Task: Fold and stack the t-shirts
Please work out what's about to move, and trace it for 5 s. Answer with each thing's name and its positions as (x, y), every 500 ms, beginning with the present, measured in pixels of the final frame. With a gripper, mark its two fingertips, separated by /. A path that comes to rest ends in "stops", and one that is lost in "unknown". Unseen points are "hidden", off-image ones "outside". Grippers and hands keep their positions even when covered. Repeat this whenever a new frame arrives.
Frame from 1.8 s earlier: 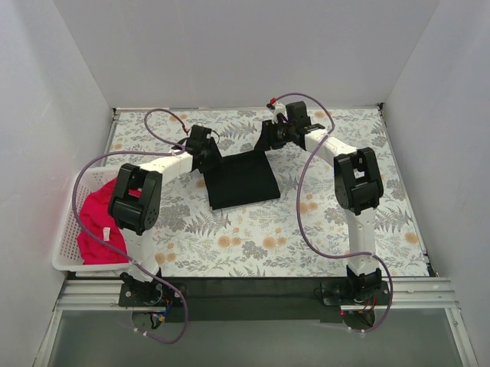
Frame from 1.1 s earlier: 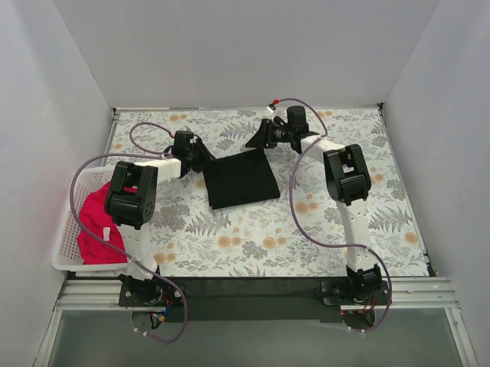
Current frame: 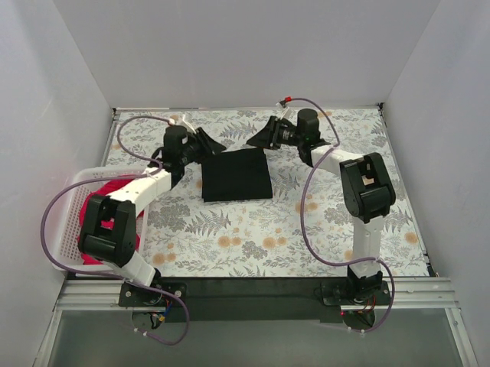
robot's left gripper: (221, 150)/(224, 148) (217, 193)/(218, 193) (216, 196)/(216, 196) (213, 198)/(214, 197) (208, 200)/(210, 198) (204, 200)/(206, 198) (204, 164)/(207, 161) (203, 167)/(206, 164) (193, 158)/(200, 151) (164, 157)/(179, 147) (163, 175)/(180, 165)
robot's right gripper: (247, 141)/(250, 143) (250, 169)/(252, 172) (226, 169)/(228, 171) (232, 194)/(234, 196) (246, 191)/(249, 193) (255, 191)/(257, 193) (242, 146)/(244, 148) (249, 153)/(251, 155) (251, 153)/(253, 155) (215, 205)/(218, 206) (225, 198)/(231, 198)

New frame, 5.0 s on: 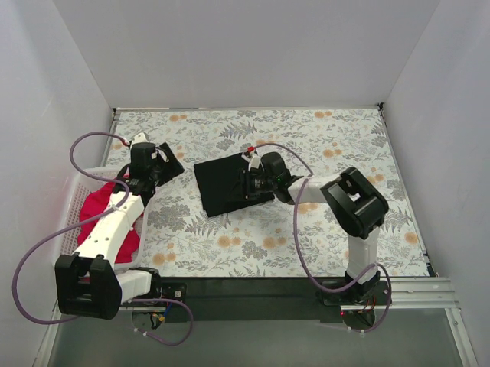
folded black t-shirt: (233, 183) (233, 182) (234, 180) (209, 161) (204, 158) (204, 157) (202, 155) (181, 141) (154, 132) (140, 129) (136, 128)
robot's left gripper: (163, 175)/(180, 165) (195, 200)/(209, 192) (205, 199)/(205, 199) (175, 160)/(175, 160) (177, 154)/(188, 148) (220, 168)/(232, 172) (223, 169)/(225, 170) (204, 151)/(205, 151) (176, 138)/(177, 138) (161, 134)/(161, 134) (152, 132)/(162, 133)
robot's right gripper: (225, 198)/(231, 197) (265, 192)/(280, 187) (283, 198)/(300, 193) (285, 199)/(303, 195) (287, 200)/(305, 194) (288, 201)/(306, 195) (290, 205)/(307, 199) (291, 208)/(309, 203) stops

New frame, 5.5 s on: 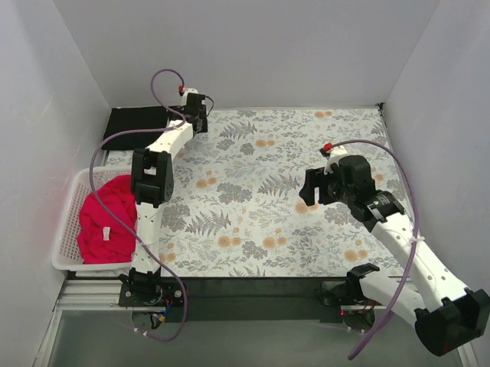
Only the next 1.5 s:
robot's left gripper: (177, 128)/(197, 127) (174, 134)/(198, 125) (117, 186)/(140, 181) (130, 193)/(153, 187)
robot's right gripper: (300, 192)/(320, 187) (344, 178)/(378, 177) (357, 189)/(391, 190) (356, 188)/(390, 189)

